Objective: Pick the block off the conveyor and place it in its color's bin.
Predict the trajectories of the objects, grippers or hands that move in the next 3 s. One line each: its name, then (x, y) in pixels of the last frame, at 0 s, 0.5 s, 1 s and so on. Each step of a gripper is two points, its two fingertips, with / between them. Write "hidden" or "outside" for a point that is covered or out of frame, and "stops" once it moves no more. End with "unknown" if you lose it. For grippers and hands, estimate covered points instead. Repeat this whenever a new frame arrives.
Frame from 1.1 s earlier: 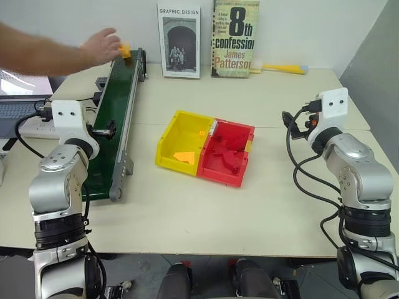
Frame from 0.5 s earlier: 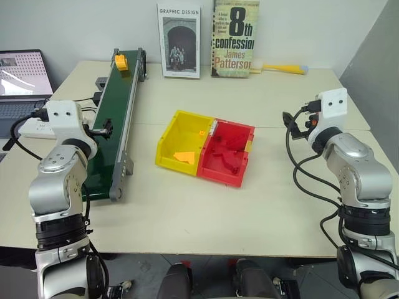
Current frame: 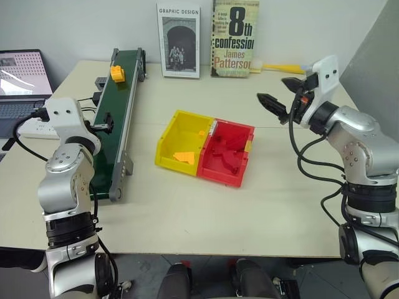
yellow-orange toy block: (117, 73) (115, 87) (110, 102) (106, 116) (117, 124) (174, 119) (191, 143)
left gripper: (109, 115)/(79, 116) (108, 110)/(79, 113) (116, 116)/(88, 118) (114, 121)/(93, 123) (126, 121)/(111, 121) (189, 113)/(173, 107) (204, 130)/(186, 120)
right gripper: (257, 95)/(281, 79) (225, 117)/(238, 92) (226, 125)/(238, 99) (227, 126)/(239, 99) (228, 127)/(240, 100) (232, 134)/(245, 106) (236, 140)/(251, 112)

